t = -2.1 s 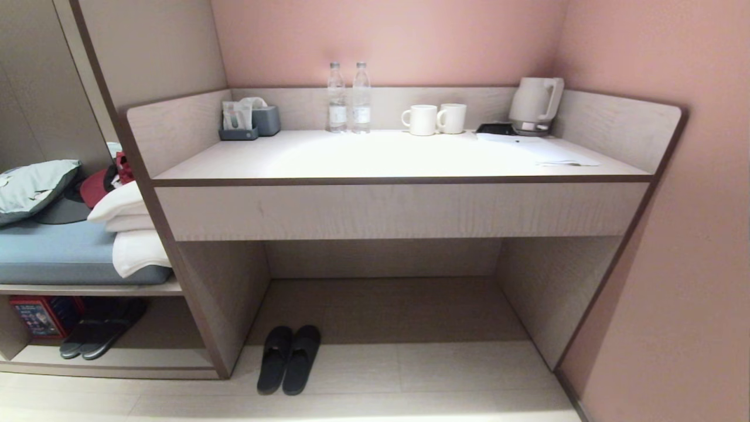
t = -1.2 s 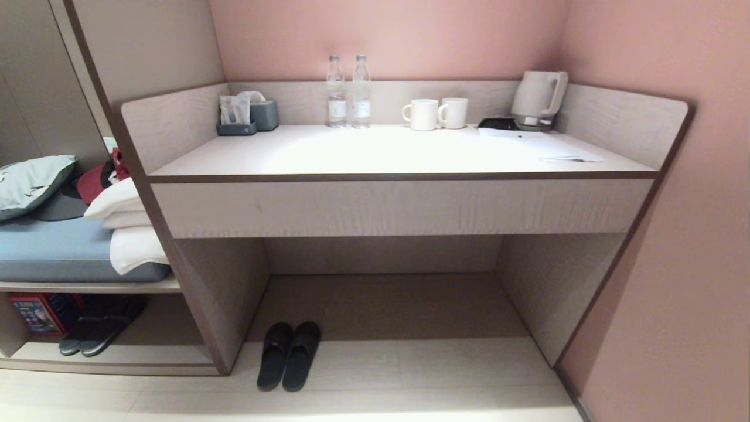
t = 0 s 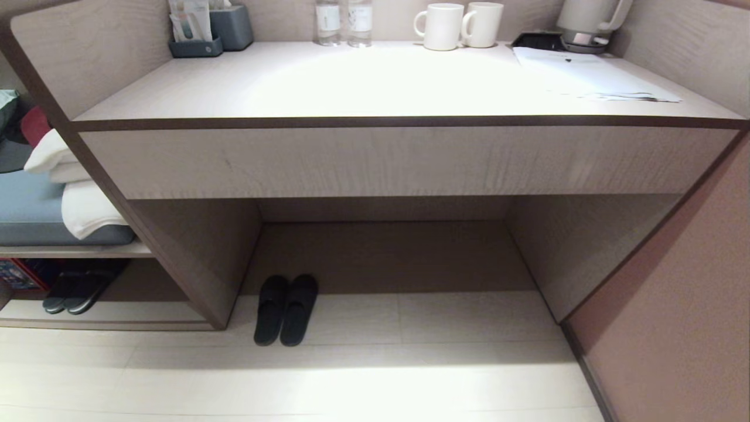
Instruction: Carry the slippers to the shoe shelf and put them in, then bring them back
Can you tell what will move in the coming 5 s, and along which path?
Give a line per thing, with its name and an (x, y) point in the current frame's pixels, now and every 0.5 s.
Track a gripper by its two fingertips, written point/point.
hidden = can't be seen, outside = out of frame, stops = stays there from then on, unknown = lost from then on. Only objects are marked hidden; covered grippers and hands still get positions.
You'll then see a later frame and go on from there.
dark gray slipper: (271, 309) (268, 291) (265, 273) (259, 253) (253, 235) (245, 216) (235, 196) (222, 174) (204, 150) (182, 123) (165, 105)
dark gray slipper: (299, 309) (297, 291) (294, 273) (290, 253) (286, 235) (280, 216) (274, 195) (265, 173) (253, 148) (237, 121) (224, 103)

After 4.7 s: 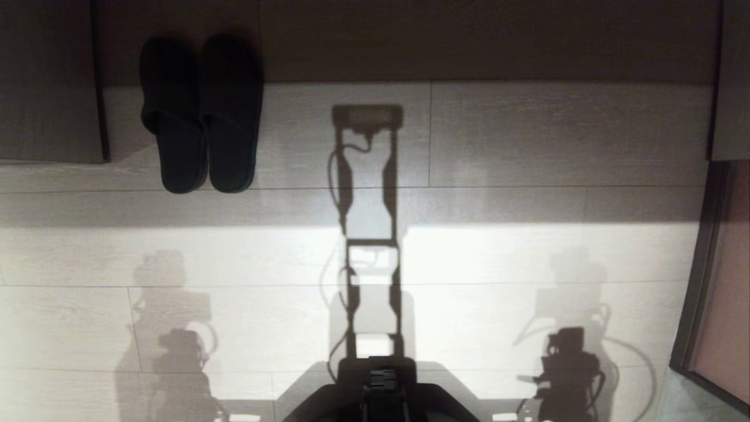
dark gray slipper: (173, 114) (161, 101) stops
dark gray slipper: (231, 111) (221, 99) stops
robot's left gripper: outside outside outside outside outside (70, 277)/(73, 276) (125, 290)/(128, 289) (162, 263)/(164, 263) (146, 203)/(149, 202) (158, 180)/(161, 180) (161, 160)/(182, 158)

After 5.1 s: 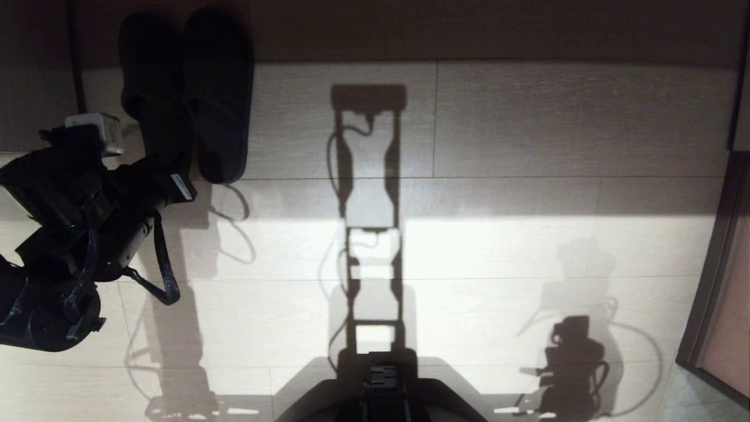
dark gray slipper: (158, 98) (158, 98) (158, 98) (158, 98) (158, 98) (157, 98) (155, 97) (152, 96) (149, 94) (143, 93) (126, 103)
dark gray slipper: (219, 96) (219, 96) (219, 96) (219, 96) (219, 96) (219, 90) (218, 83) (217, 80) (216, 77) (208, 77) (194, 87)
robot's left gripper: (154, 154)/(186, 150) (146, 143)/(198, 137) (157, 136)/(213, 130) (154, 113)/(213, 105) (147, 98)/(206, 88) (155, 103)/(213, 92) (156, 93)/(212, 81) (148, 79)/(205, 66) (160, 74)/(186, 68) (170, 70)/(173, 70) (165, 71)/(168, 71)

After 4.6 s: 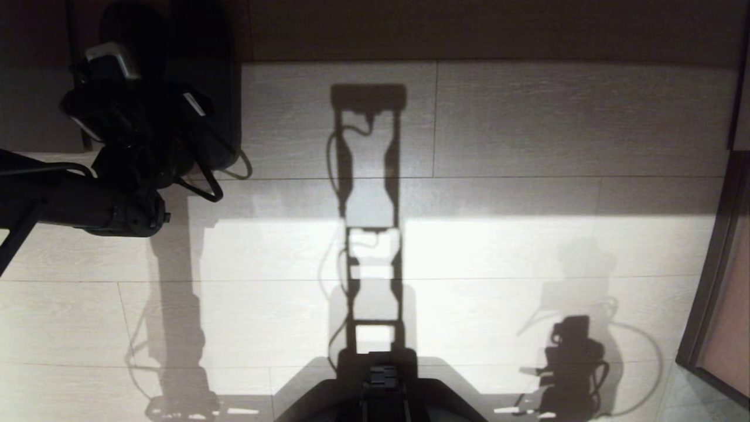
dark gray slipper: (142, 93) (122, 105) (103, 118) (58, 168) (11, 231) (4, 275) (4, 311) (7, 353) (18, 392) (23, 401) (21, 401)
dark gray slipper: (206, 77) (190, 90) (175, 102) (141, 157) (105, 225) (69, 306) (57, 354) (67, 393) (109, 408) (123, 415) (120, 415)
robot's left gripper: (170, 70)/(173, 69) (162, 74)/(165, 73) (134, 89)/(137, 88) (91, 136)/(95, 135) (39, 191)/(45, 191) outside outside outside outside outside outside

